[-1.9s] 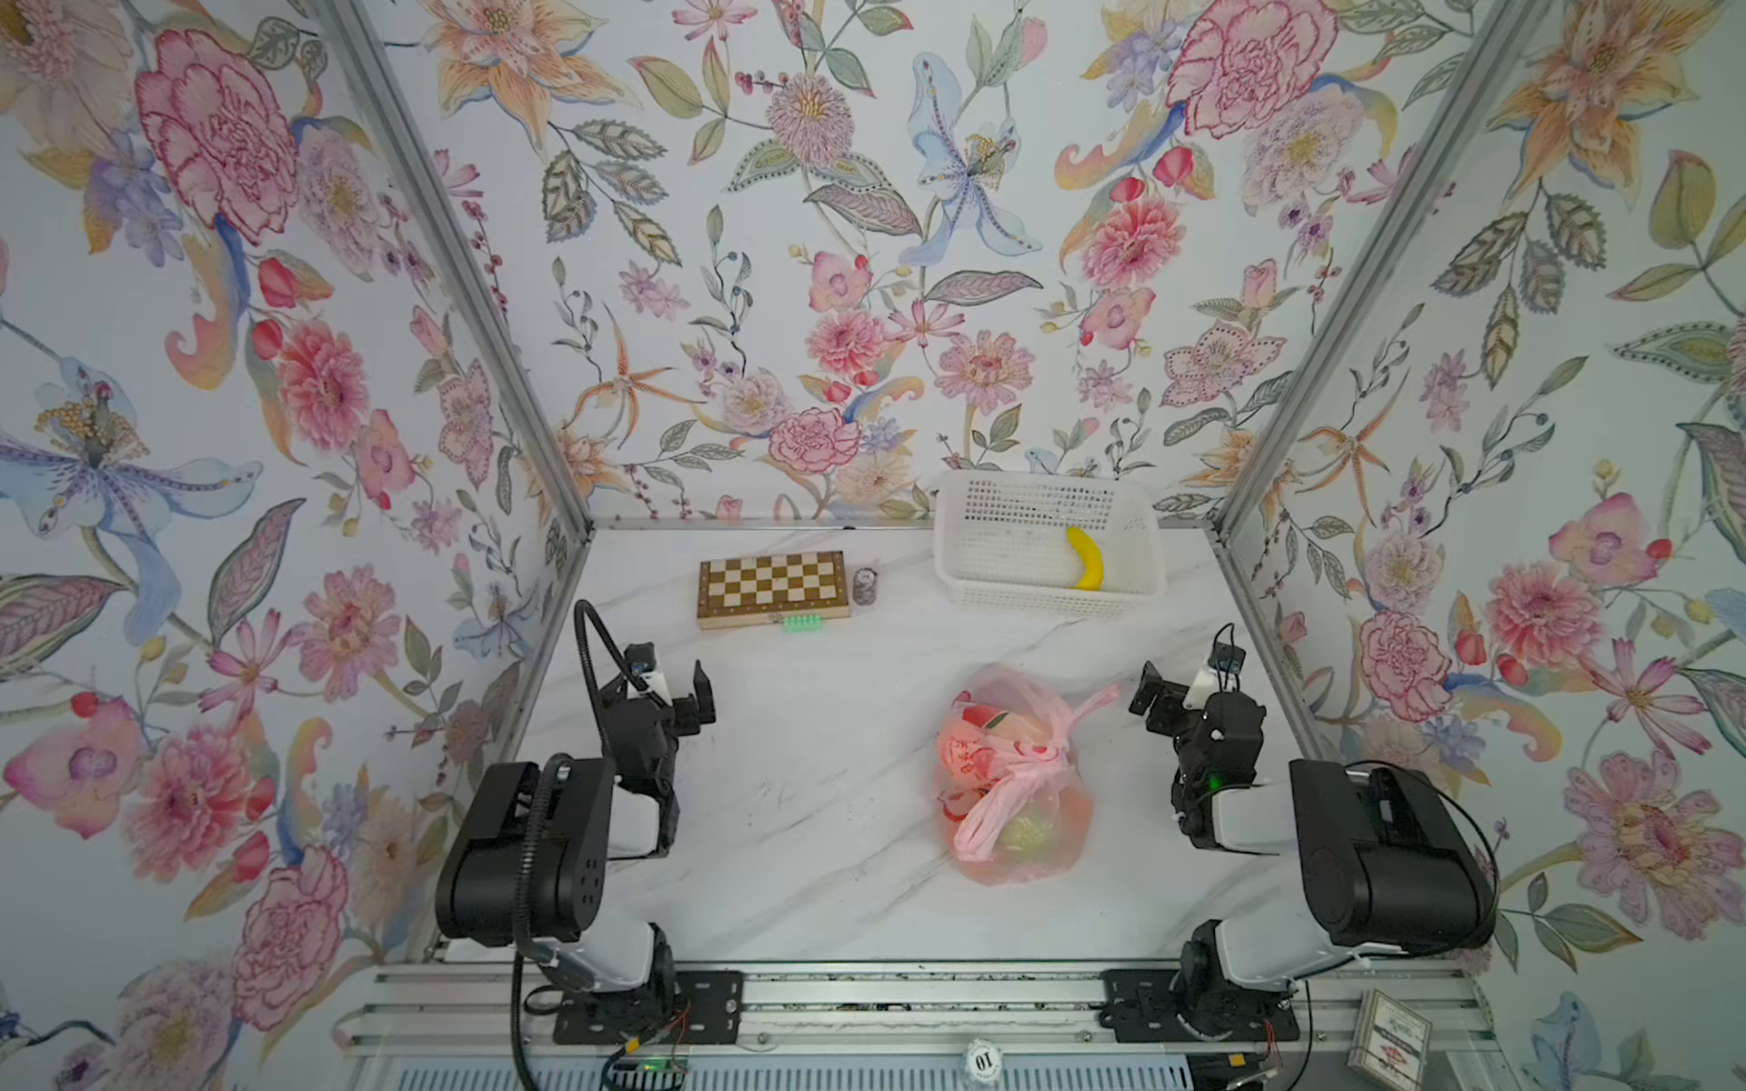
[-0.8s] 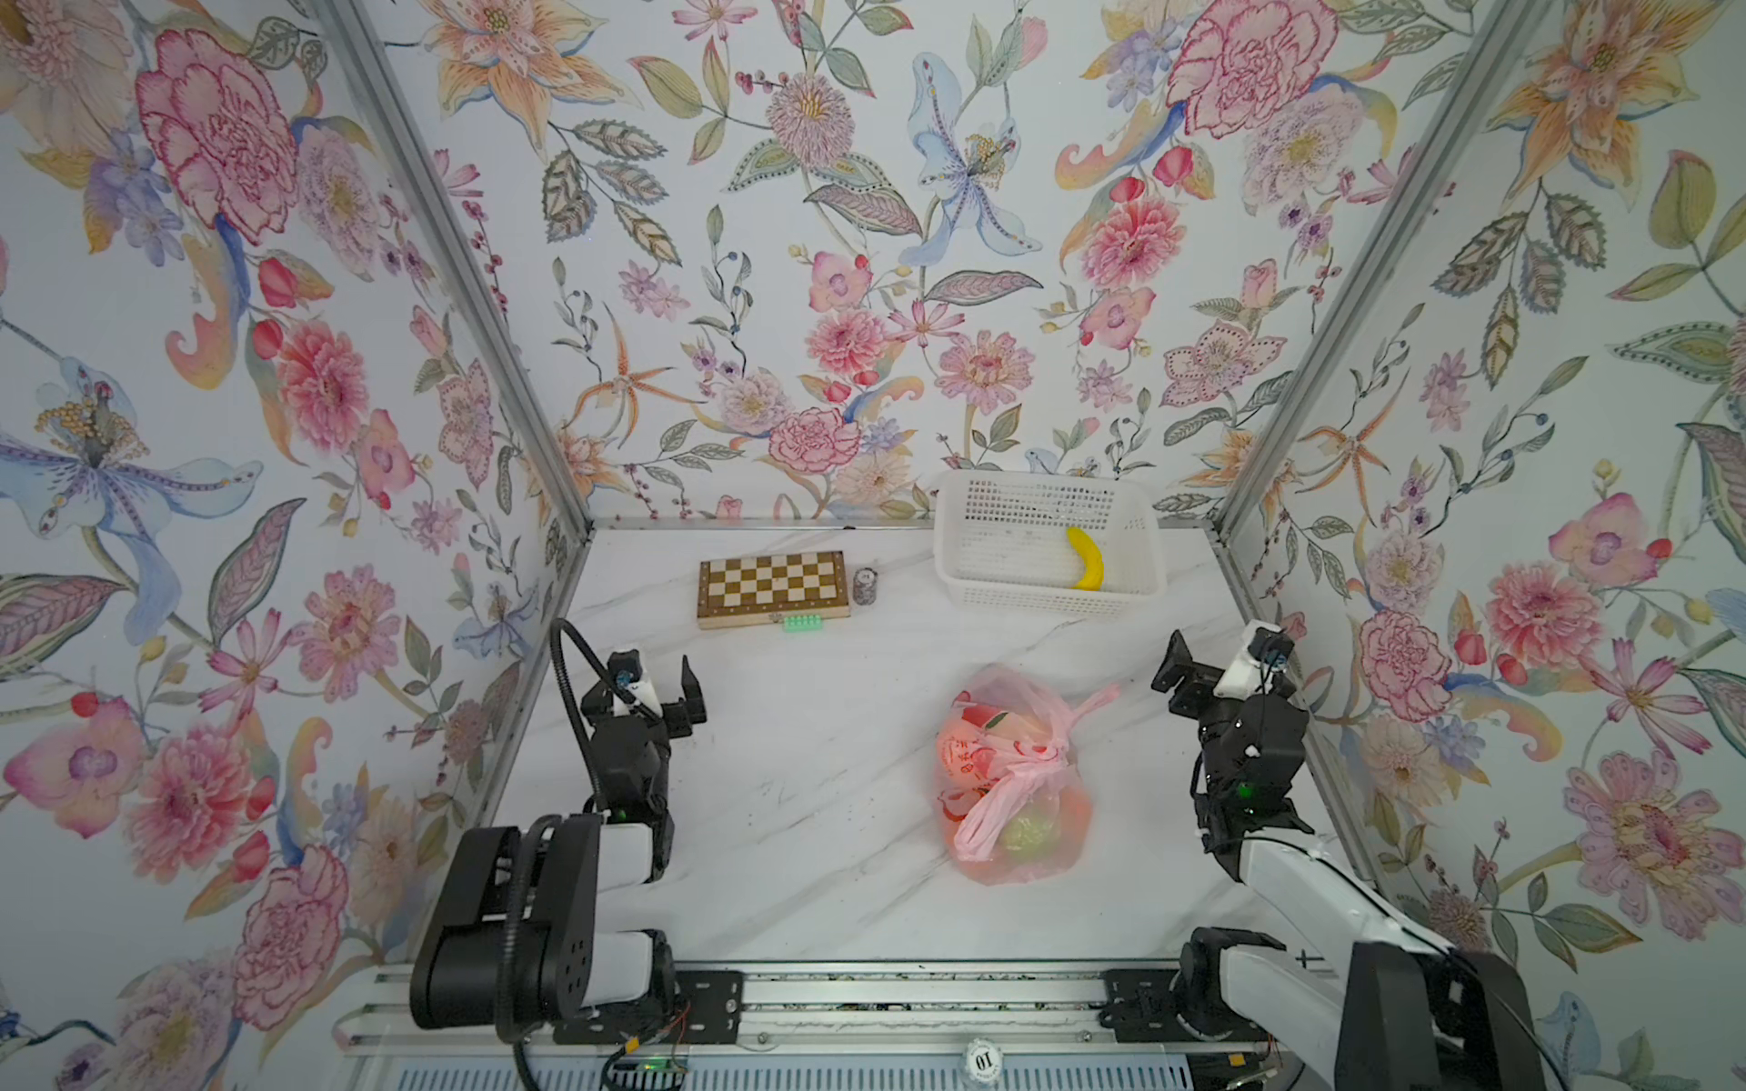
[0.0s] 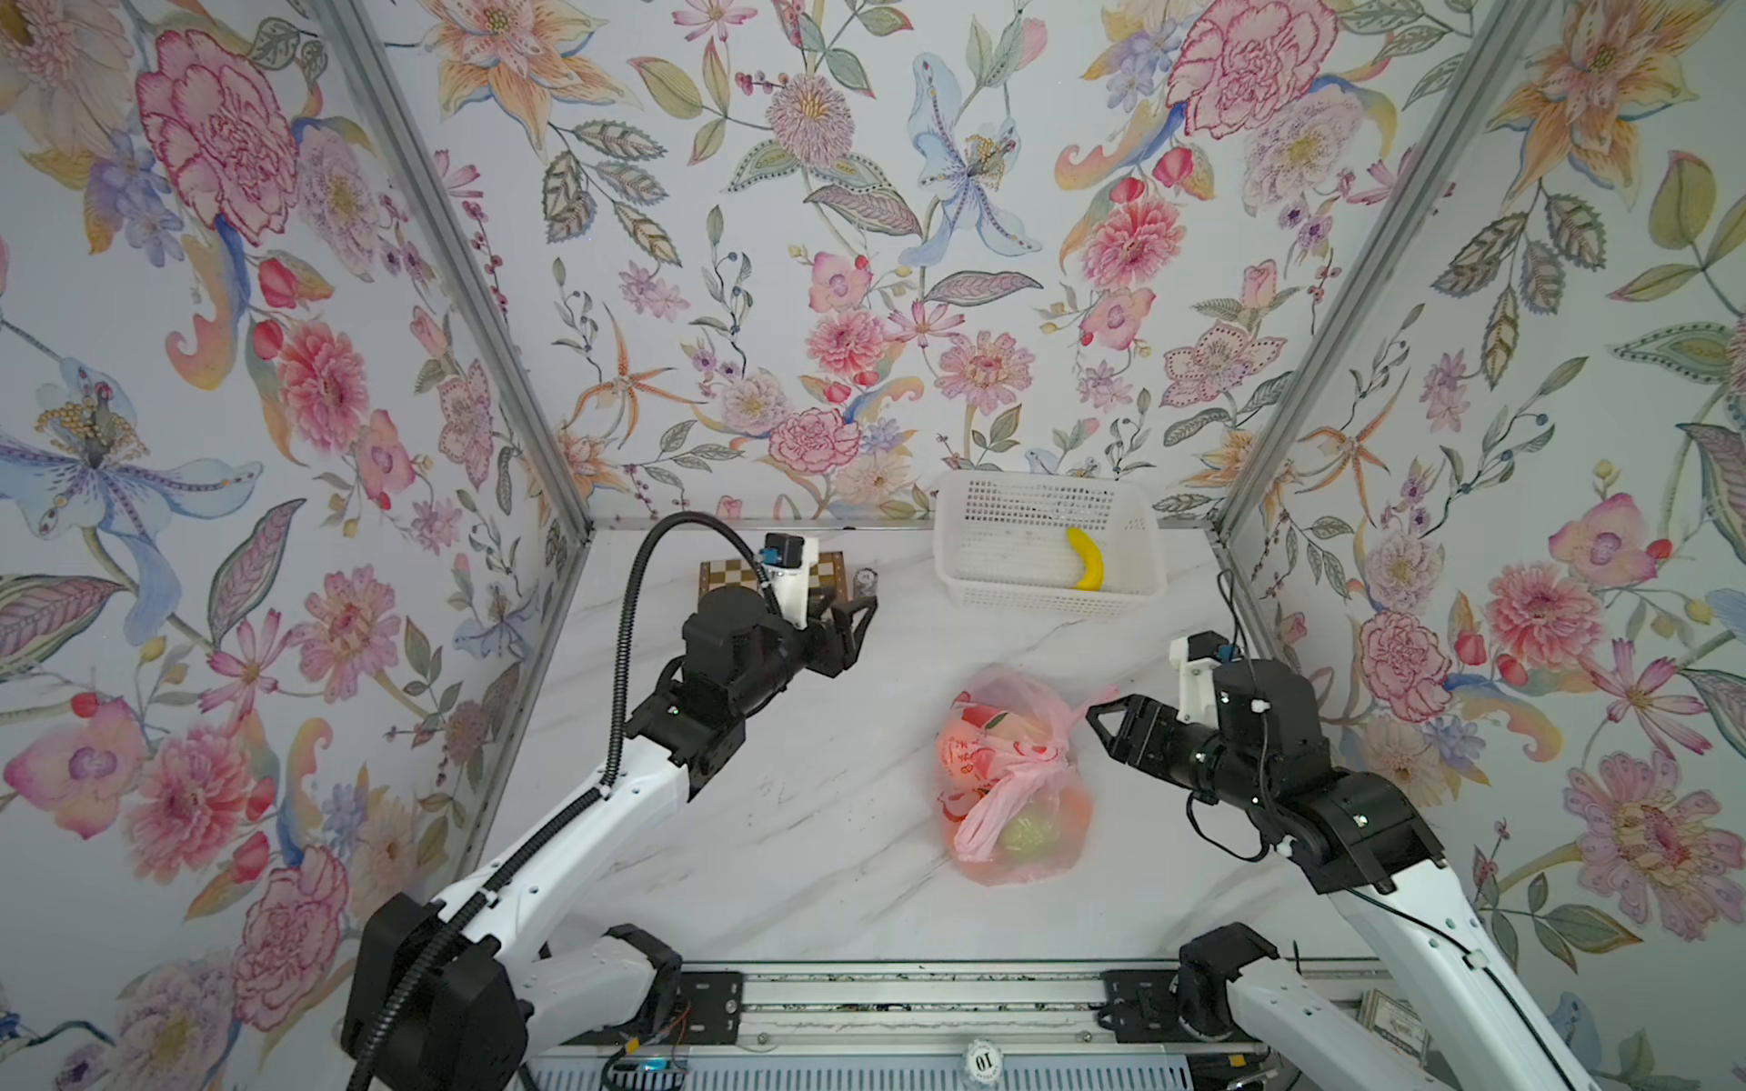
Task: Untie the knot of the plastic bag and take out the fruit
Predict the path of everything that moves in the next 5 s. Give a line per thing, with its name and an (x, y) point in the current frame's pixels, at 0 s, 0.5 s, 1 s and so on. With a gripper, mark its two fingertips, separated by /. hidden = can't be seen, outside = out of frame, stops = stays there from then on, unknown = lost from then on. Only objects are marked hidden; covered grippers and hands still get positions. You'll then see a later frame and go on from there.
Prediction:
left gripper: (851, 608)/(876, 600) (982, 696)/(1009, 709) (1007, 725)/(1025, 738) (1011, 723)/(1021, 734) (979, 702)/(985, 710) (955, 680)/(964, 686) (971, 638)/(993, 661) (991, 655)/(1011, 675) (994, 672)/(1007, 684) (984, 661)/(994, 670) (970, 645)/(974, 657)
right gripper: (1088, 712)/(1110, 747) (1045, 783)/(1061, 805) (1041, 775)/(1053, 793) (1049, 765)/(1059, 778) (1072, 763)/(1079, 774) (1083, 759)/(1093, 784) (1066, 726)/(1084, 765) (1030, 711)/(1054, 746) (1016, 717)/(1033, 737) (1029, 722)/(1039, 734) (1054, 705)/(1064, 725)

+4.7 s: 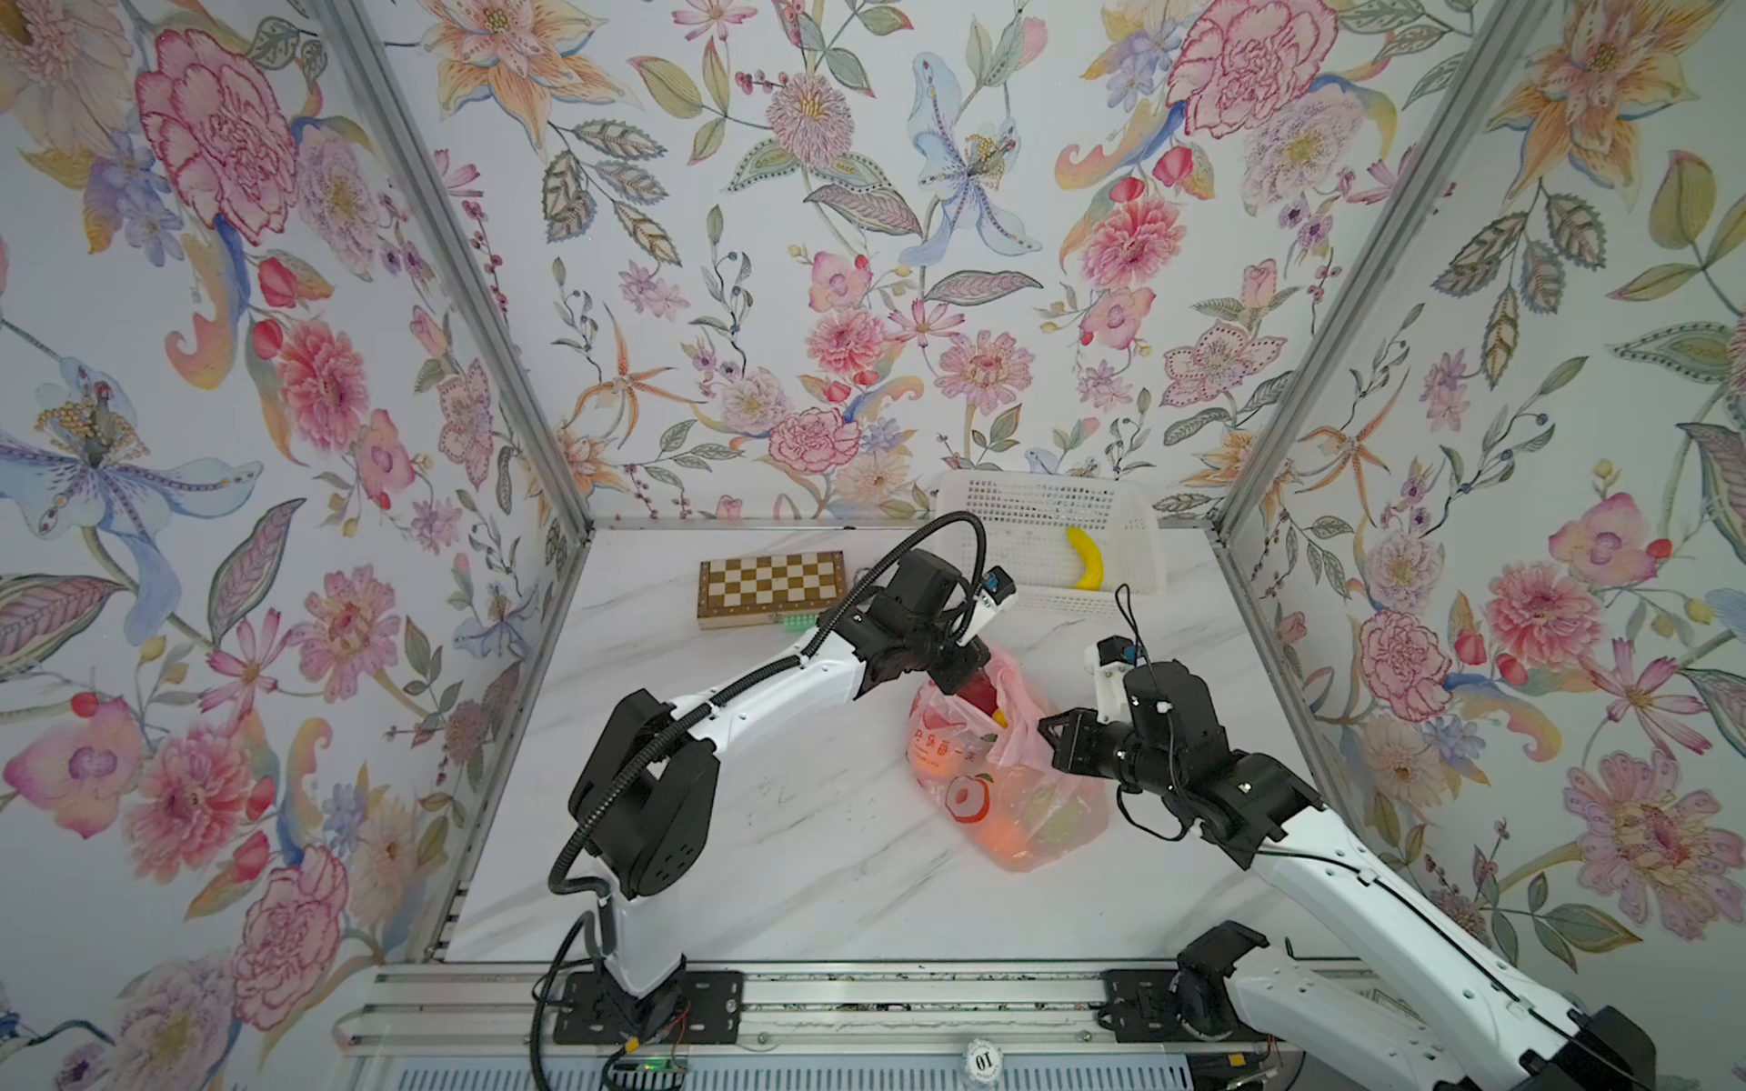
pink plastic bag: (1007, 766) (1004, 756) (1002, 746) (1002, 741) (1004, 740) (1006, 740) (1027, 720) (1061, 687) stops
left gripper: (979, 655)/(988, 663) (963, 639)/(965, 653) (948, 623)/(942, 642) (941, 628)/(934, 652) (941, 647)/(934, 675) (941, 666)/(935, 697) (920, 658)/(912, 690) (884, 633)/(873, 663) (982, 646)/(974, 671) (971, 642)/(961, 672) (956, 656)/(942, 688)
right gripper: (1037, 723)/(1045, 734) (1066, 693)/(1077, 719) (1096, 664)/(1109, 704) (1087, 646)/(1099, 689) (1054, 637)/(1063, 674) (1020, 628)/(1027, 658) (1043, 613)/(1048, 637) (1102, 595)/(1108, 611) (1124, 589)/(1124, 630) (1037, 633)/(1049, 671) (996, 676)/(1009, 707)

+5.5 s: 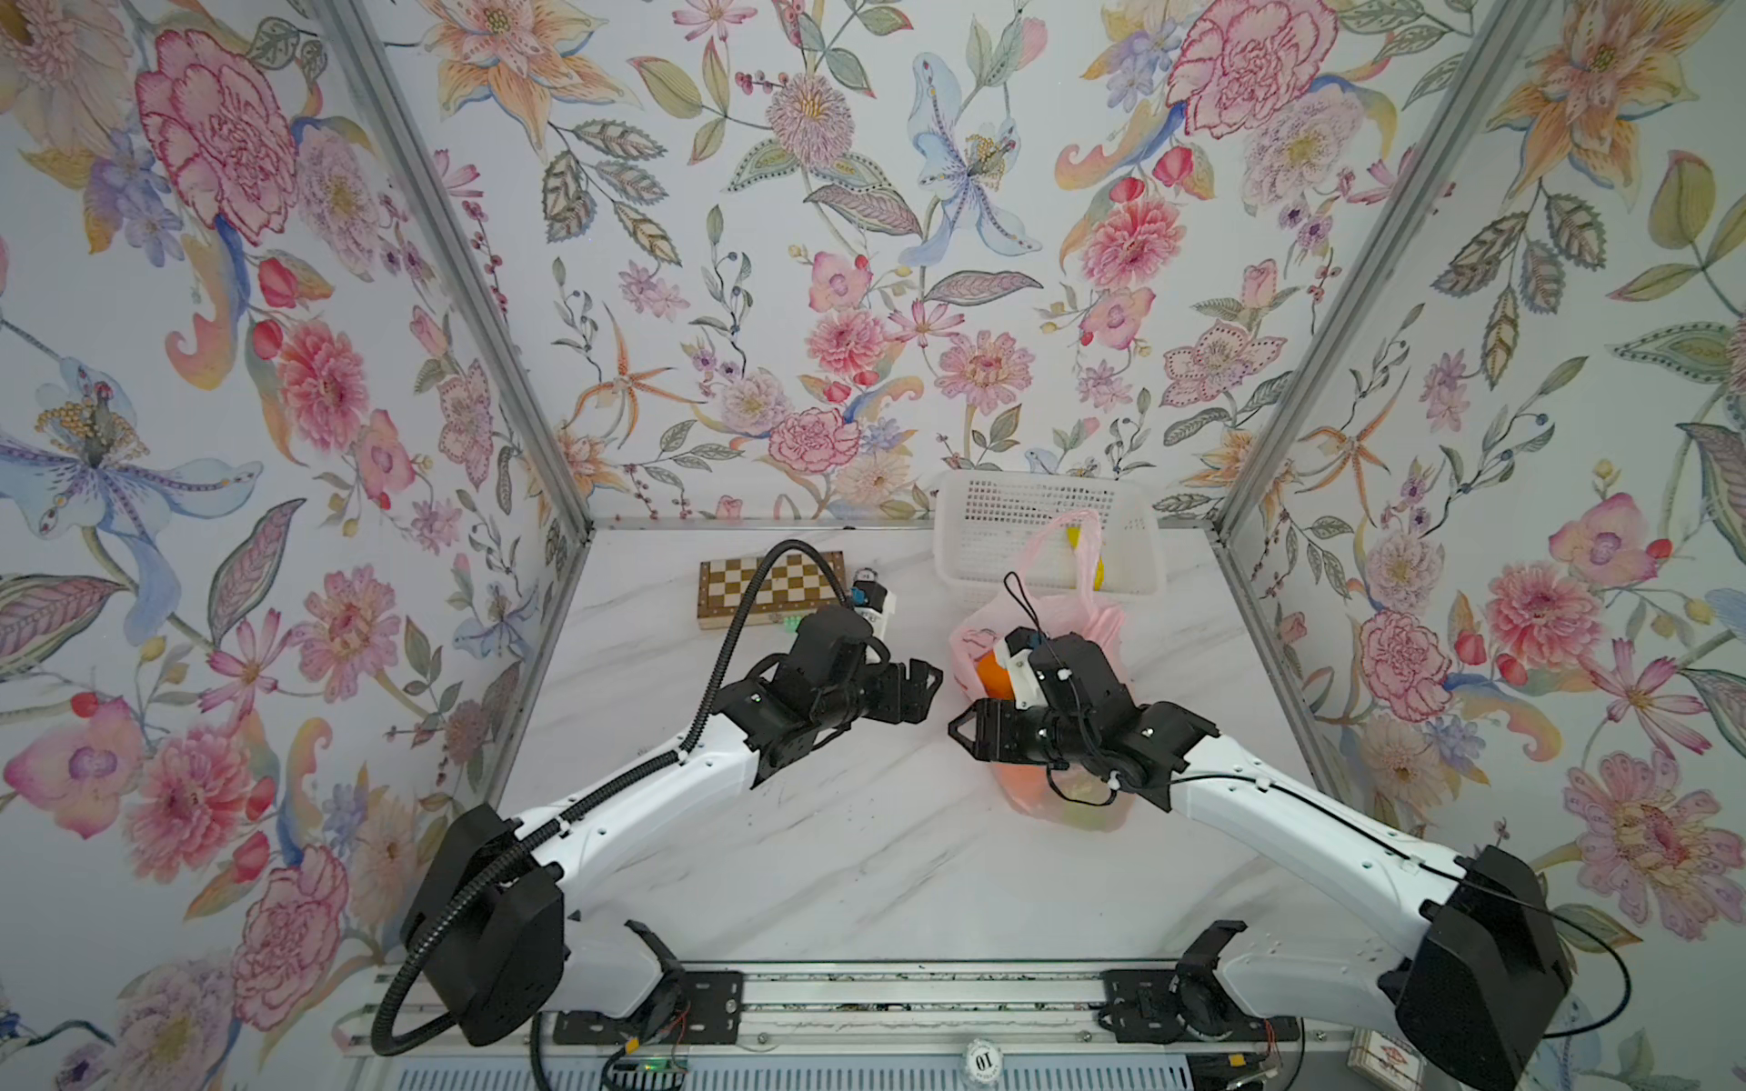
left gripper: (944, 671)/(930, 698) (979, 660)/(969, 684) (1007, 630)/(999, 652) (984, 668)/(979, 681) (950, 690)/(947, 700) (913, 672)/(906, 688) (936, 597)/(919, 638) (930, 627)/(911, 666) (971, 647)/(961, 684) (1007, 654)/(1006, 686) (1025, 609)/(1029, 626)
right gripper: (947, 726)/(971, 753) (1039, 636)/(1057, 682) (1149, 600)/(1157, 630) (1093, 648)/(1095, 670) (1127, 670)/(1128, 684) (1137, 651)/(1144, 671) (1078, 622)/(1094, 668) (985, 600)/(996, 630) (1027, 712)/(1035, 733) (1059, 807)/(1065, 820) (1050, 830)/(1055, 844)

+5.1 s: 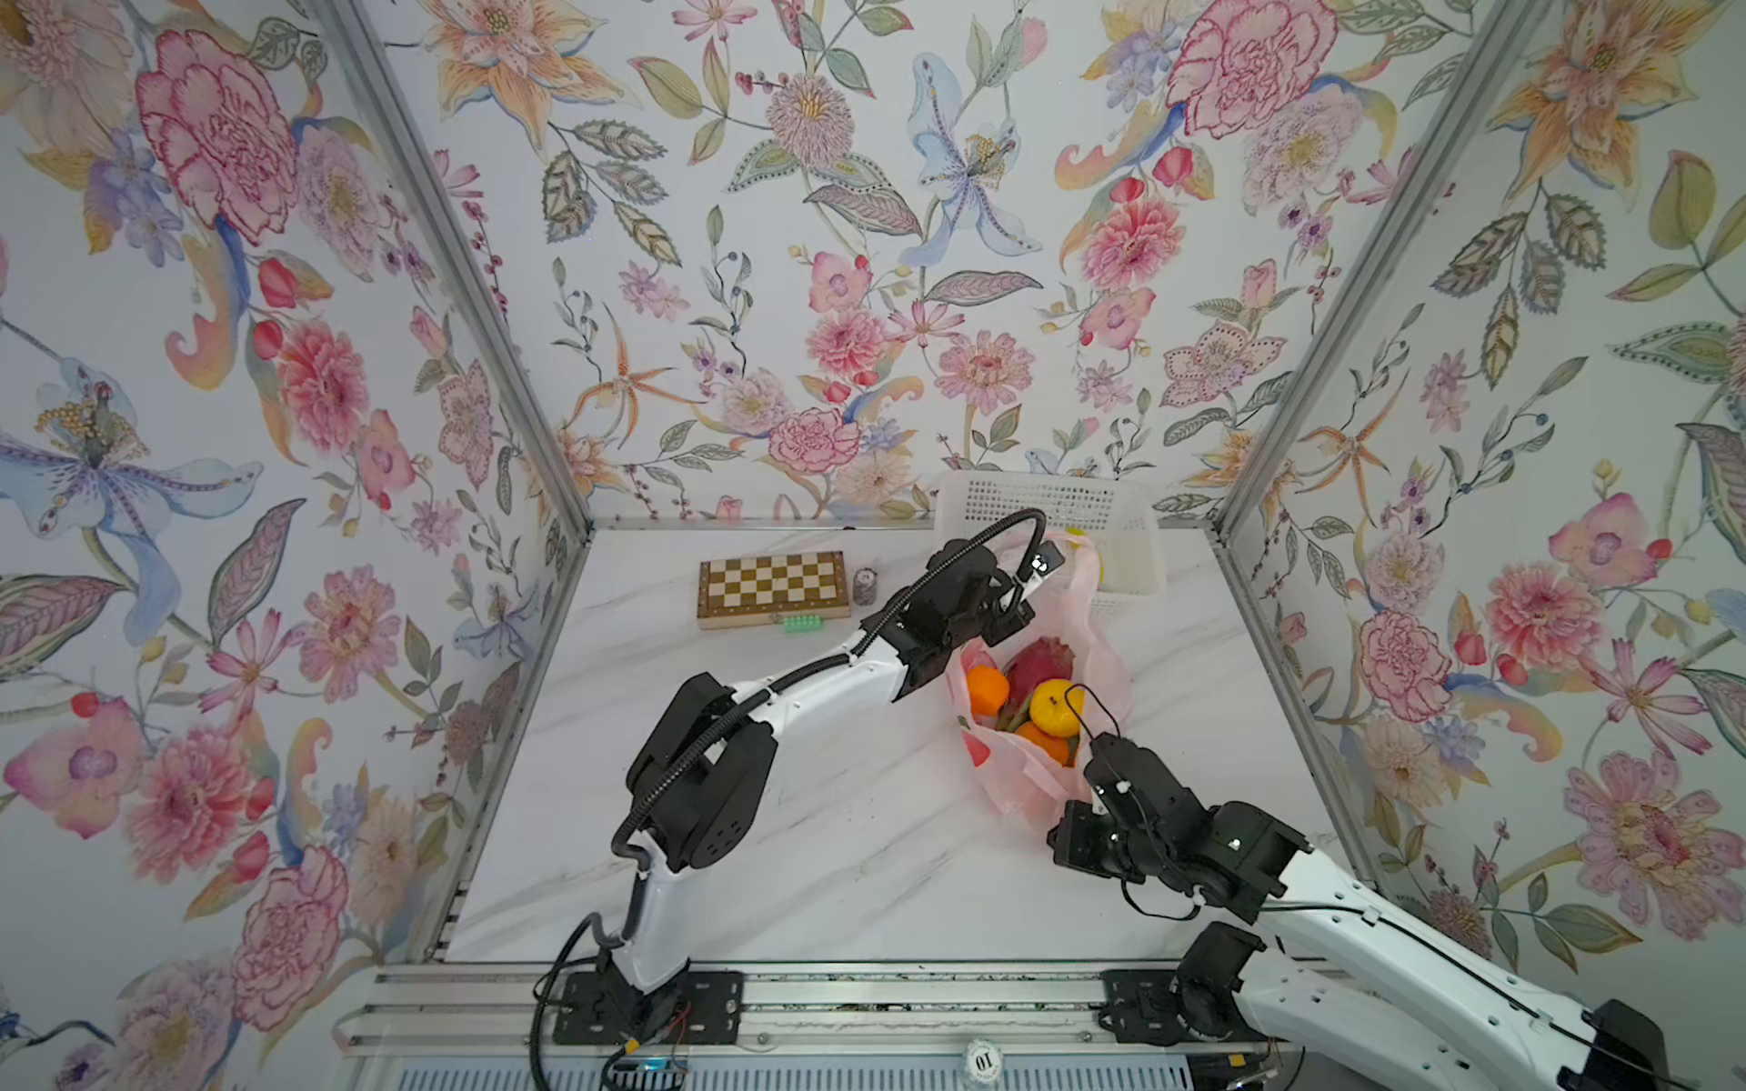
left gripper: (1029, 600)/(1034, 614) (1037, 595)/(1034, 608) (1001, 597)/(1023, 611) (1007, 687)/(1015, 701) (990, 783)/(1001, 796) (995, 785)/(1008, 805) (1018, 703)/(1022, 737) (1029, 685)/(1013, 726) (1026, 686)/(1007, 726) (1015, 687)/(1005, 730) (1023, 686)/(1019, 732)
right gripper: (1048, 835)/(1053, 848) (1018, 826)/(1037, 859) (1045, 704)/(1067, 750) (1026, 696)/(1029, 723) (1102, 668)/(1097, 696) (1108, 675)/(1102, 713) (1072, 705)/(1081, 744) (1067, 715)/(1075, 751) (1061, 716)/(1071, 755) (1067, 704)/(1080, 745) (1051, 694)/(1066, 735)

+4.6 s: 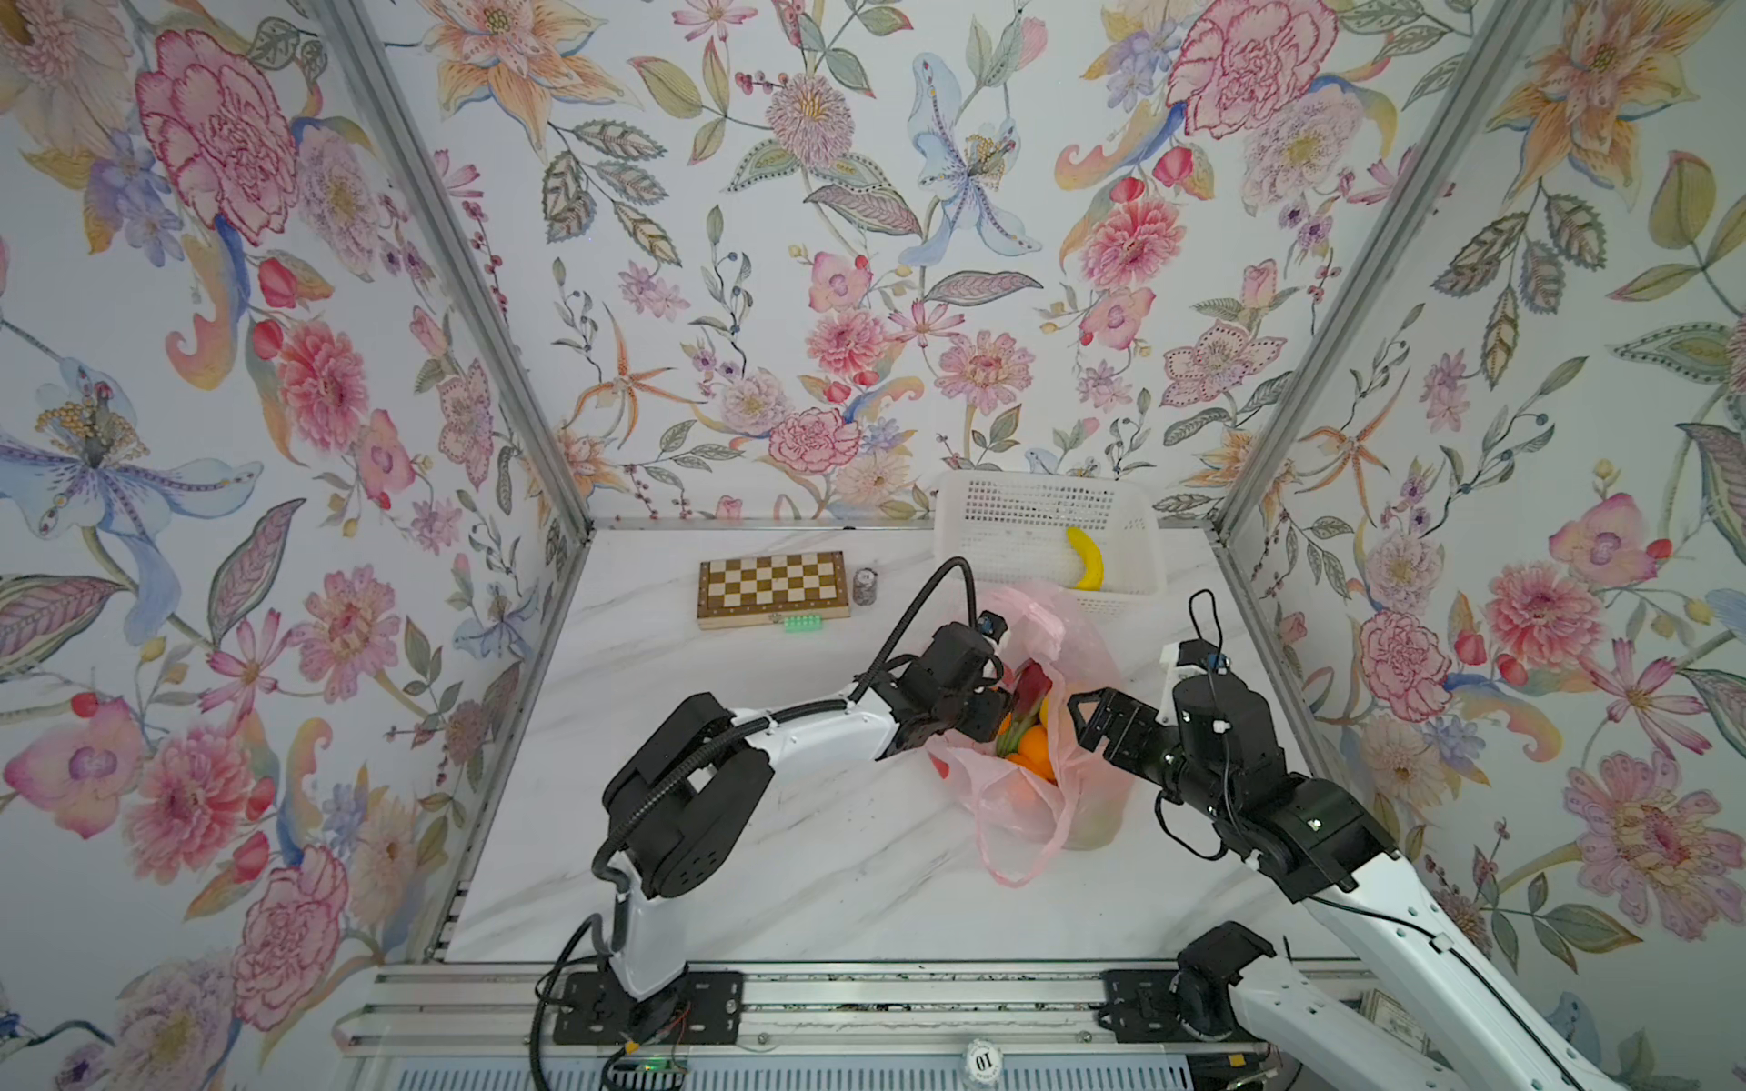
orange: (1004, 709) (1019, 709) (1034, 709) (1048, 690) (1151, 551) (1123, 533) (1095, 522) (1069, 531) (1049, 533) stops
left gripper: (1012, 687)/(1004, 731) (1026, 686)/(1023, 732) (1039, 685)/(1042, 734) (1037, 649)/(1058, 723) (993, 625)/(1045, 696) (990, 641)/(1030, 705) (986, 655)/(1016, 712) (980, 656)/(1010, 708) (977, 664)/(1002, 701) (989, 676)/(1001, 703) (1012, 693)/(1012, 718)
right gripper: (1069, 701)/(1083, 742) (1046, 693)/(1061, 734) (1023, 685)/(1039, 726) (1029, 676)/(1056, 720) (1135, 529)/(1151, 576) (1111, 514)/(1121, 550) (1085, 503)/(1092, 533) (1067, 495)/(1073, 530) (1080, 496)/(1080, 531) (1093, 580)/(1099, 623) (1076, 704)/(1088, 753)

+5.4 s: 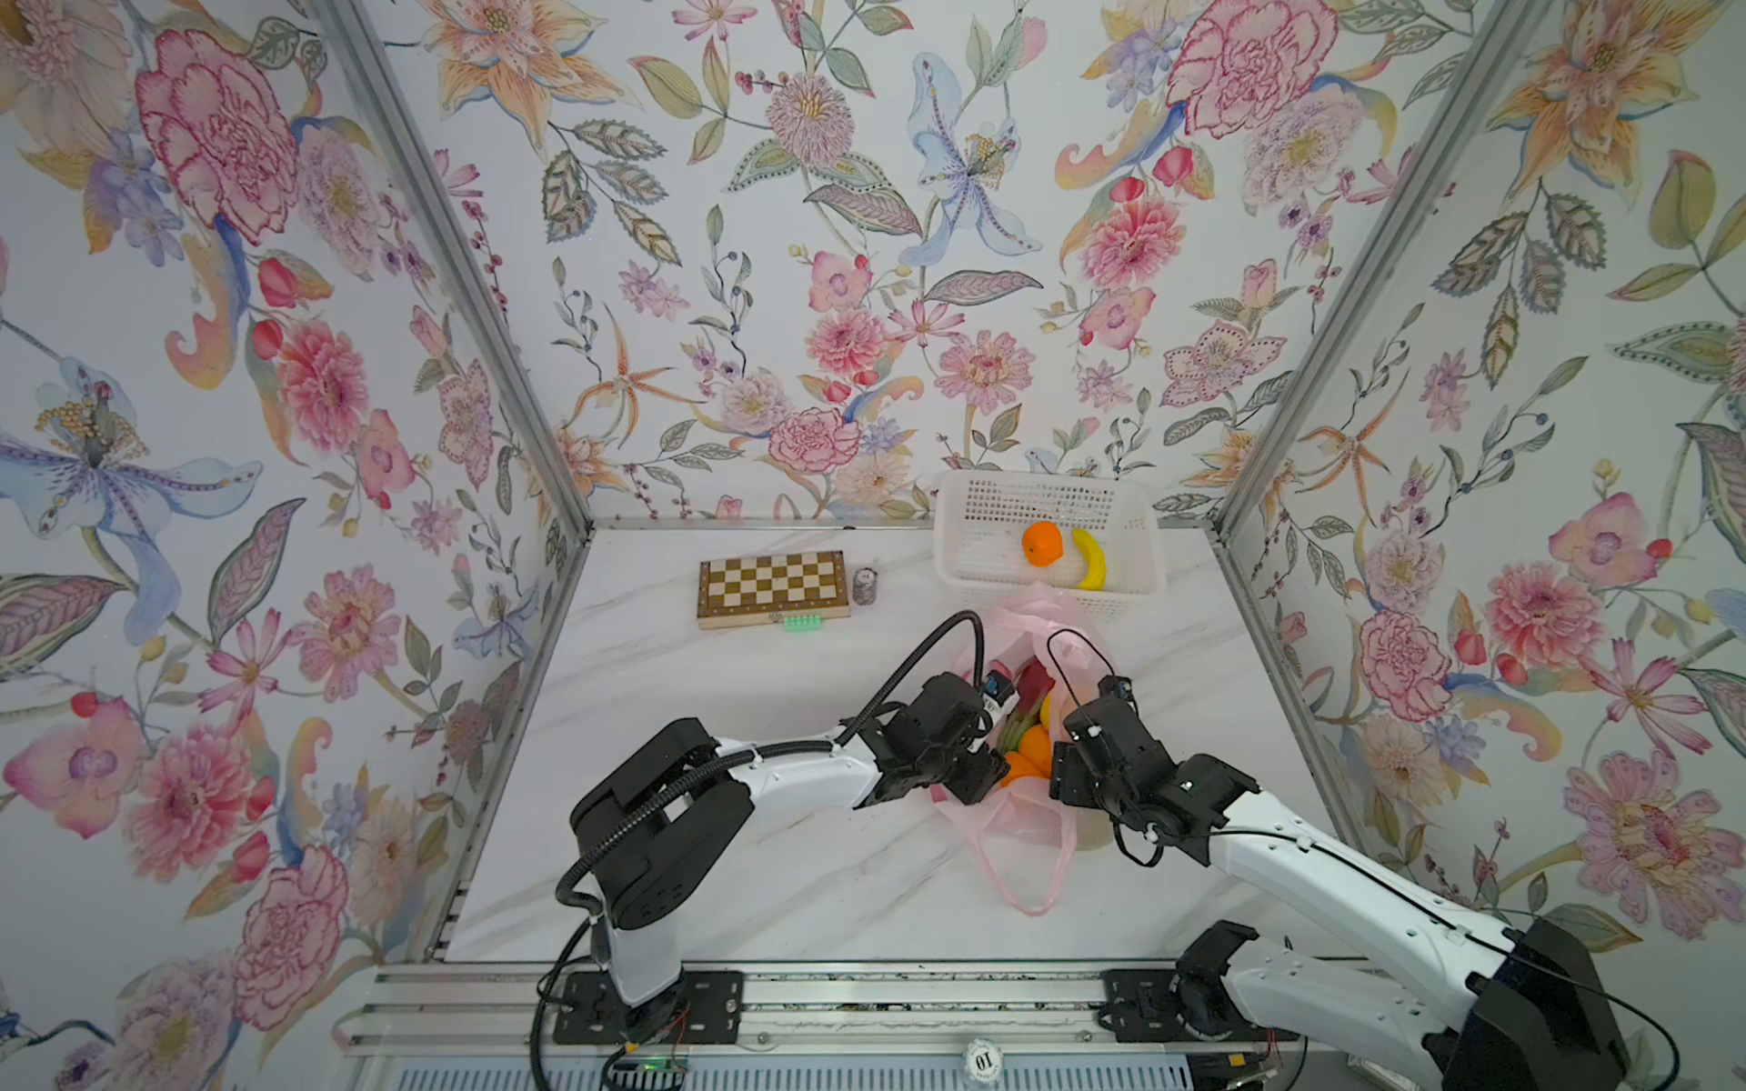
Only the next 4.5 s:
round yellow fruit: (1061, 712) (1067, 715) (1069, 715) (1074, 715) (1075, 715) (1070, 709) (1059, 696) (1048, 682) (1050, 684) (1088, 613)
left gripper: (999, 750)/(1009, 766) (988, 780)/(999, 794) (1048, 696)/(1067, 720) (1068, 686)/(1094, 718) (1074, 686)/(1098, 719) (1071, 681)/(1092, 718) (1061, 665)/(1079, 714) (1050, 649)/(1067, 709) (1053, 648)/(1067, 714) (1033, 597)/(1068, 675)
right gripper: (1056, 747)/(1053, 786) (1088, 731)/(1091, 769) (1118, 761)/(1116, 780) (1123, 759)/(1116, 780) (1124, 758)/(1116, 780) (1117, 745)/(1114, 773) (1099, 711)/(1109, 755) (1080, 676)/(1105, 736) (1053, 674)/(1077, 722) (1085, 600)/(1107, 643)

